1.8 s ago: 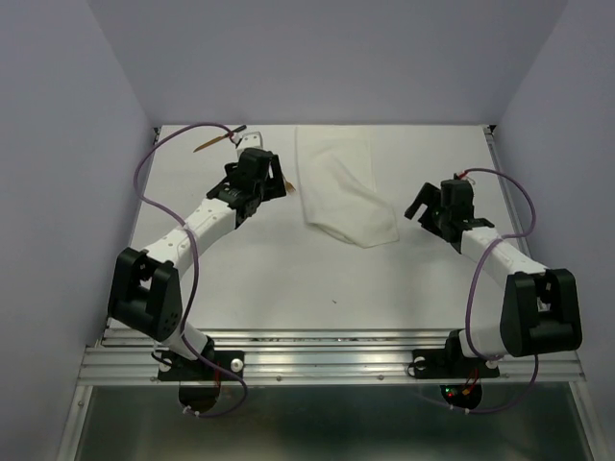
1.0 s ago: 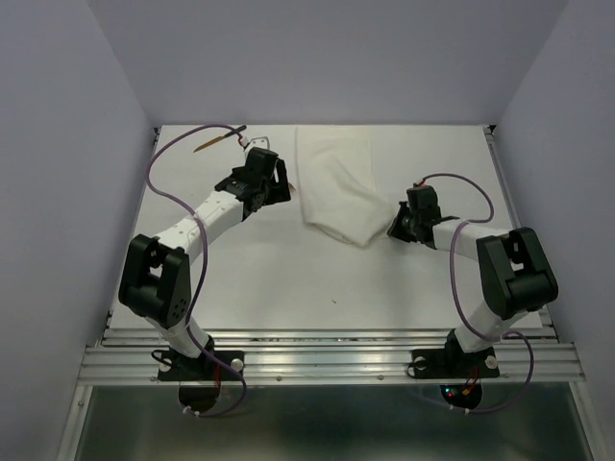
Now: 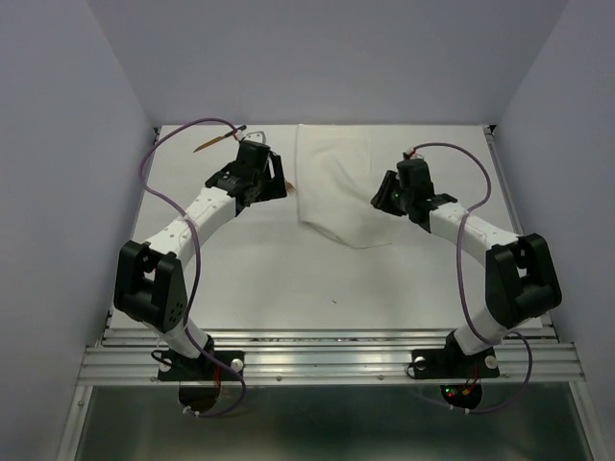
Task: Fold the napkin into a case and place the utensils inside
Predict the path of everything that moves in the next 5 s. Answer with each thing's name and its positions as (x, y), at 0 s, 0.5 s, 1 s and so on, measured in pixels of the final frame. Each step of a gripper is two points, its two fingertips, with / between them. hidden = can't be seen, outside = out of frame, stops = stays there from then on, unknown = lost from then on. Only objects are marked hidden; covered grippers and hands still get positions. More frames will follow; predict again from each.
white cloth napkin: (339, 188) (338, 187) (337, 187) (334, 183) (332, 186) (331, 186) (331, 186) (331, 186) (331, 186) (328, 192) (325, 200)
robot's left gripper: (254, 194)/(281, 190) (254, 195)/(280, 192) (254, 196)/(281, 192) (252, 195)/(279, 191) (233, 202)/(258, 193) (247, 219)/(269, 210) (273, 231)/(291, 226) (274, 229)/(286, 226) (280, 227)/(280, 227) (274, 223)/(274, 223) (256, 221)/(256, 221)
robot's right gripper: (371, 201)/(380, 204) (380, 231)/(393, 234) (384, 233)/(384, 233) (343, 206)/(343, 206) (285, 215)/(285, 215) (291, 211)/(313, 207) (363, 216)/(386, 220) (363, 216)/(385, 220) (362, 225)/(383, 229) (358, 236)/(372, 238) (374, 240)/(374, 240)

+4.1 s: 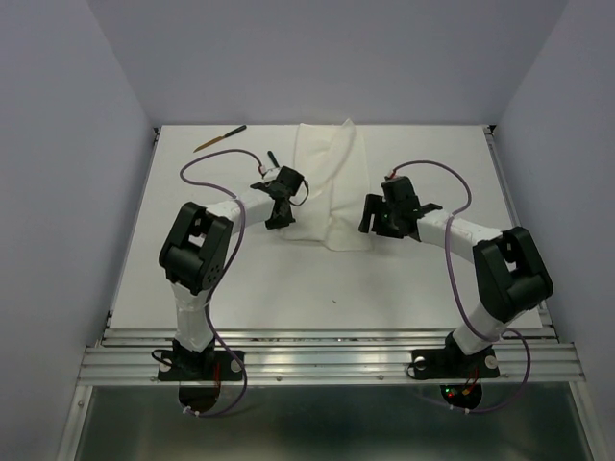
white cloth napkin: (331, 186) (327, 194) (324, 202) (321, 209) (321, 210) (321, 210) (321, 210) (322, 203) (327, 184) (337, 166) (349, 194)
robot's left gripper: (280, 227)/(280, 227) (271, 219)/(271, 219) (245, 215)/(245, 215) (240, 230)/(240, 230) (229, 254)/(246, 245) (240, 241)/(246, 238) (245, 238)/(245, 238) (245, 237)/(245, 237) (242, 145)/(242, 145) (194, 75)/(194, 75) (200, 120)/(200, 120)
robot's right gripper: (361, 227)/(381, 231) (362, 238)/(367, 238) (383, 232)/(383, 232) (397, 238)/(398, 239) (391, 242)/(406, 247) (389, 246)/(410, 253) (389, 255)/(404, 261) (387, 257)/(387, 257) (412, 167)/(412, 167) (486, 96)/(486, 96) (548, 136)/(548, 136)

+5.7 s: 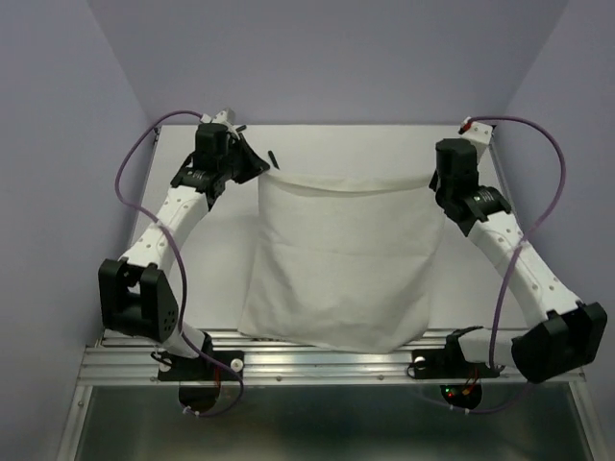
white cloth napkin: (344, 262) (340, 238) (333, 219) (334, 230) (335, 236) (335, 237) (335, 239) stops
robot's left gripper: (267, 165)/(267, 165) (266, 148)/(266, 148) (257, 152)/(257, 152) (253, 182)/(253, 182) (262, 225)/(262, 225) (261, 228)/(261, 228) (256, 230)/(256, 230) (258, 249)/(258, 249) (258, 254)/(258, 254) (258, 259)/(258, 259) (255, 250)/(255, 250)
robot's right gripper: (450, 172)/(450, 172) (428, 155)/(428, 155) (414, 159)/(414, 159) (421, 197)/(421, 197) (421, 230)/(421, 230) (422, 238)/(422, 238) (425, 242)/(425, 242) (428, 253)/(428, 253) (426, 265)/(426, 265) (424, 272)/(424, 272) (428, 254)/(428, 254)

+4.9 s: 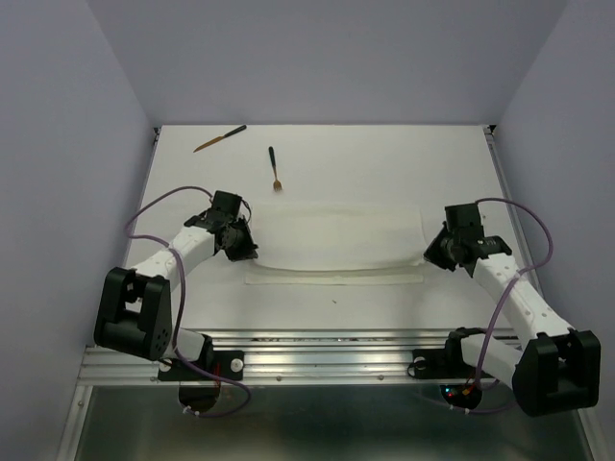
robot's left gripper: (256, 255)/(256, 255) (254, 262)/(254, 262) (255, 267)/(255, 267) (253, 261)/(253, 261) (256, 275)/(257, 275) (252, 237)/(270, 229) (274, 222)/(283, 217) (272, 221)/(282, 217) (260, 213)/(270, 208) (259, 215)/(270, 211) (251, 219)/(262, 215)
robot's right gripper: (427, 257)/(427, 257) (427, 263)/(427, 263) (426, 269)/(426, 269) (430, 263)/(430, 263) (423, 266)/(434, 275) (420, 236)/(427, 241) (403, 220)/(403, 220) (401, 211)/(401, 211) (411, 209)/(411, 209) (415, 212)/(415, 212) (417, 213)/(417, 213)

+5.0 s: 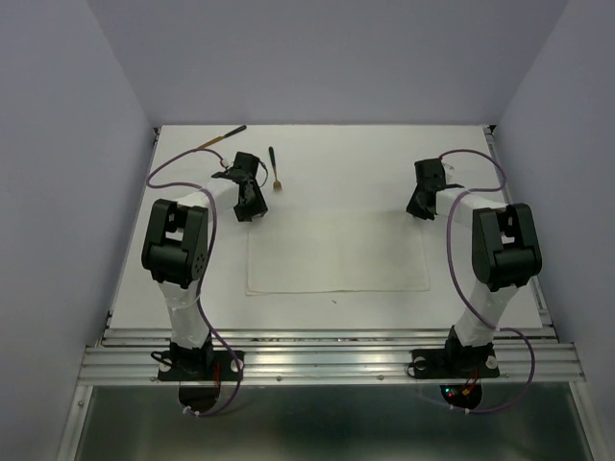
white cloth napkin: (336, 252) (336, 252) (336, 253) (334, 253) (331, 251) (329, 247) (338, 249) (347, 248) stops
robot's left gripper: (251, 219)/(262, 215) (242, 218)/(257, 212) (240, 251)/(258, 245) (250, 249)/(253, 248) (247, 249)/(247, 249) (250, 223)/(250, 223) (298, 217)/(298, 217) (339, 219)/(339, 219) (359, 223)/(359, 223) (365, 227)/(365, 227) (363, 230)/(363, 230)
robot's right gripper: (417, 213)/(417, 213) (418, 215)/(418, 216) (426, 211)/(430, 213) (428, 212)/(432, 214) (424, 227)/(427, 229) (410, 245)/(410, 245) (399, 243)/(399, 243) (394, 242)/(394, 242) (391, 240)/(391, 240) (398, 245)/(399, 246) (398, 248)/(407, 252)

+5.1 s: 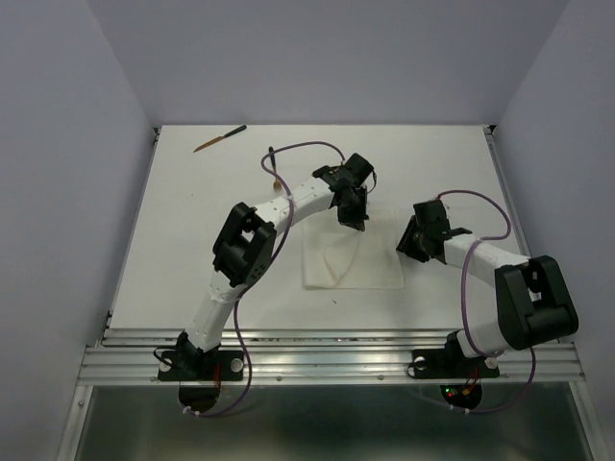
robot's left gripper: (363, 229)/(363, 229) (364, 229)/(364, 229) (368, 230)/(368, 230) (382, 228)/(382, 228) (390, 226)/(390, 226) (393, 225)/(393, 225) (396, 226)/(396, 226) (382, 221)/(400, 217) (335, 228)/(340, 227) (328, 250)/(330, 249) (328, 249)/(329, 249)
robot's right gripper: (398, 248)/(407, 252) (401, 245)/(406, 247) (394, 246)/(394, 246) (392, 246)/(392, 246) (389, 247)/(389, 247) (389, 247)/(389, 247) (389, 247)/(389, 247) (415, 246)/(423, 250) (396, 241)/(404, 244) (347, 244)/(353, 244) (361, 254)/(368, 254)

